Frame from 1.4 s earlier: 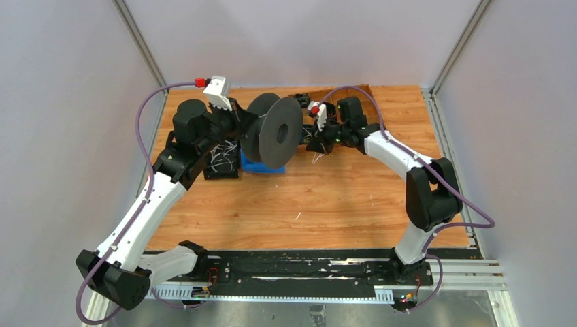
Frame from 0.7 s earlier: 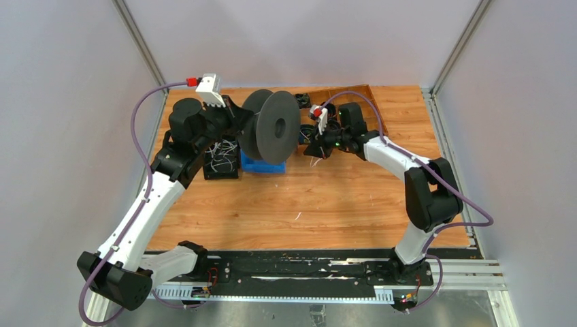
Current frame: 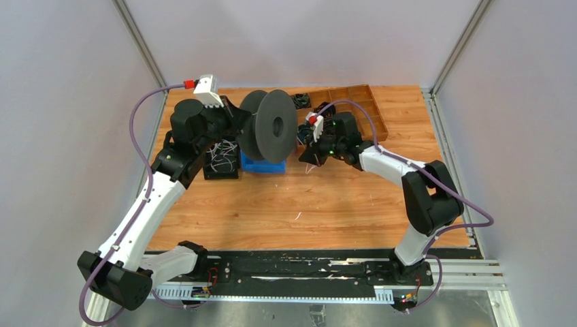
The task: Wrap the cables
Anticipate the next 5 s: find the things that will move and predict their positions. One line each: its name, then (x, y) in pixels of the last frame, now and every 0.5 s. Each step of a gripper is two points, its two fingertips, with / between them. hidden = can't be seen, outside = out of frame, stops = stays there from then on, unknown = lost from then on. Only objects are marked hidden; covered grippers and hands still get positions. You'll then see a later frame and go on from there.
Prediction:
dark grey spool: (267, 126) (263, 127) (260, 127) (256, 127) (254, 128) (253, 129) (252, 129) (254, 129) (257, 129) (263, 129) (269, 131)
thin white cable: (278, 136) (271, 137) (265, 138) (259, 140) (257, 142) (256, 144) (255, 146) (258, 145) (260, 143) (265, 140) (269, 137)
robot's left gripper: (249, 111)/(249, 111) (242, 110)/(242, 110) (239, 111)/(239, 111) (239, 115)/(239, 115) (234, 116)/(234, 116) (233, 116)/(233, 116) (233, 116)/(233, 116) (233, 116)/(233, 116) (236, 113)/(236, 113) (248, 114)/(248, 114) (255, 116)/(255, 116)
robot's right gripper: (299, 159)/(300, 158) (285, 169)/(285, 168) (277, 175)/(277, 174) (269, 182)/(269, 182) (260, 187)/(260, 186) (259, 195)/(259, 194) (261, 204)/(261, 201) (263, 209)/(262, 204) (258, 195)/(257, 191) (254, 173)/(254, 169) (260, 157)/(261, 154)

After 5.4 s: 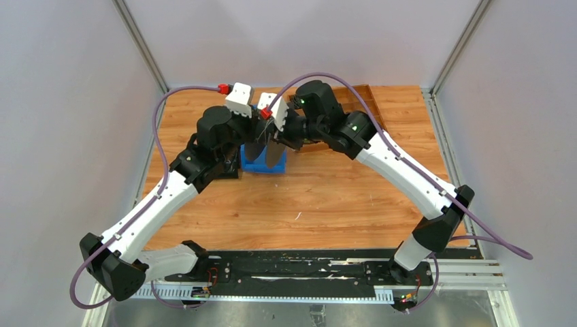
dark grey spool: (269, 134) (270, 136) (271, 138) (271, 138) (272, 138) (273, 138) (275, 139) (278, 141) (280, 143) (282, 144) (284, 145)
thin white cable: (268, 135) (269, 133) (271, 132) (271, 133) (272, 133) (273, 134) (275, 135) (278, 135) (281, 136) (285, 136) (289, 138)
robot's left gripper: (259, 116)/(259, 116) (262, 118)/(262, 118) (265, 120)/(265, 120) (265, 121)/(265, 121) (266, 118)/(267, 118) (268, 119)/(268, 119) (270, 121)/(270, 121) (271, 124)/(271, 124) (273, 126)/(273, 126) stops
robot's right gripper: (272, 139)/(273, 136) (282, 127)/(283, 123) (291, 118)/(292, 113) (294, 114)/(294, 111) (298, 107)/(298, 104) (301, 106)/(301, 102) (305, 103)/(304, 98) (306, 107)/(305, 96) (321, 104)/(323, 94) (326, 108)/(328, 102) (327, 118)/(328, 115)

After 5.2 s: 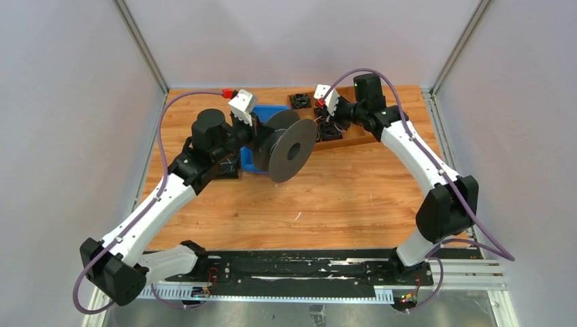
dark grey spool: (285, 145) (287, 148) (287, 148) (285, 146) (282, 143) (280, 139) (277, 135) (271, 132) (265, 131) (261, 129) (258, 127)
thin white cable: (290, 139) (292, 141) (293, 142) (292, 141) (290, 140) (287, 139) (284, 138) (277, 138) (270, 139) (264, 139) (260, 138)
robot's left gripper: (274, 128)/(274, 128) (275, 129)/(275, 129) (277, 130)/(277, 130) (274, 128)/(274, 128) (268, 124)/(269, 124) (265, 121)/(265, 121) (261, 116)/(261, 116) (251, 116)/(251, 116) (245, 119)/(245, 119) (242, 117)/(242, 117) (240, 116)/(240, 116)
robot's right gripper: (325, 119)/(326, 116) (321, 126)/(323, 123) (321, 128)/(322, 125) (321, 134)/(322, 131) (321, 141)/(323, 137) (318, 145)/(320, 141) (306, 155)/(308, 152) (291, 168)/(294, 164) (283, 177)/(286, 172) (271, 181)/(274, 174) (263, 186)/(266, 177)

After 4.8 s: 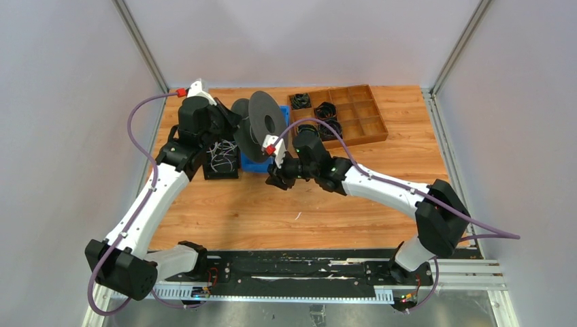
dark grey spool: (258, 127) (259, 127) (260, 128) (260, 129) (260, 129) (262, 130) (263, 133) (263, 134) (264, 134) (265, 137) (260, 160)
thin white cable: (260, 138) (260, 139) (260, 138) (259, 136) (259, 134) (259, 133) (260, 133) (259, 131) (255, 126) (254, 125) (258, 148)
robot's left gripper: (240, 116)/(241, 116) (241, 115)/(241, 115) (243, 119)/(243, 119) (242, 118)/(242, 118) (242, 119)/(242, 119) (243, 120)/(243, 120) (245, 123)/(245, 123) (245, 123)/(245, 123) (245, 122)/(245, 122) (248, 122)/(248, 122) (254, 142)/(254, 142)
robot's right gripper: (266, 182)/(268, 175) (260, 189)/(263, 179) (256, 177)/(258, 171) (253, 168)/(254, 162) (250, 158)/(253, 150) (248, 146)/(251, 137) (251, 133)/(254, 124) (248, 130)/(253, 119) (250, 144)/(255, 128) (307, 117)/(319, 100) (308, 122)/(317, 105)

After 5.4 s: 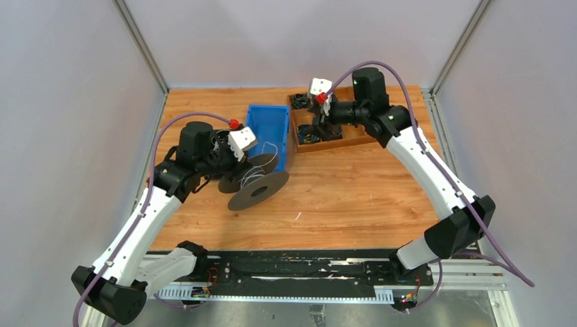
dark grey spool: (253, 182) (258, 182) (262, 184) (263, 186) (263, 187) (263, 188) (264, 189) (263, 189) (263, 183) (268, 177) (275, 163)
thin white cable: (256, 172) (260, 174) (263, 177) (265, 178) (265, 179) (265, 180) (265, 182) (265, 182) (265, 178) (269, 172) (276, 161)
robot's left gripper: (253, 164)/(253, 164) (259, 163)/(259, 163) (263, 167)/(263, 167) (263, 168)/(263, 168) (263, 169)/(264, 169) (264, 171)/(264, 171) (264, 171)/(264, 172) (264, 172)/(264, 172) (262, 166)/(262, 166) (263, 157)/(263, 157) (265, 142)/(265, 142)
robot's right gripper: (303, 131)/(307, 112) (301, 147)/(300, 129) (296, 168)/(291, 152) (294, 171)/(288, 156) (295, 170)/(288, 155) (297, 163)/(291, 147) (295, 169)/(289, 159) (295, 172)/(294, 170) (302, 176)/(301, 175) (301, 175)/(301, 174) (300, 163)/(300, 163)

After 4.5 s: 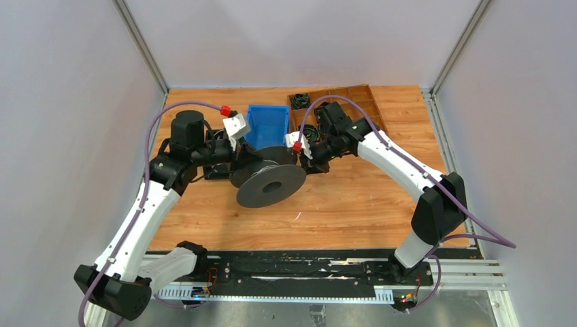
dark grey spool: (268, 177) (275, 163) (279, 151) (276, 140) (277, 138) (279, 143) (279, 145) (279, 145) (272, 125) (262, 114) (256, 115)
thin white cable: (269, 172) (276, 161) (281, 152) (279, 141) (280, 139) (281, 143) (281, 145) (281, 145) (277, 132) (270, 129) (263, 131)
robot's left gripper: (263, 157)/(263, 157) (265, 142)/(265, 142) (265, 129)/(265, 129) (253, 119)/(253, 119) (256, 117)/(256, 117) (258, 122)/(258, 122) (258, 122)/(258, 122) (259, 123)/(259, 123) (250, 109)/(250, 109) (238, 99)/(238, 99) (233, 104)/(233, 104)
robot's right gripper: (301, 175)/(301, 174) (300, 164)/(301, 163) (300, 163)/(300, 163) (313, 155)/(317, 148) (309, 148)/(315, 143) (307, 144)/(312, 138) (300, 142)/(303, 137) (295, 139)/(295, 138) (301, 143)/(301, 143) (294, 153)/(294, 153) (276, 159)/(276, 158)

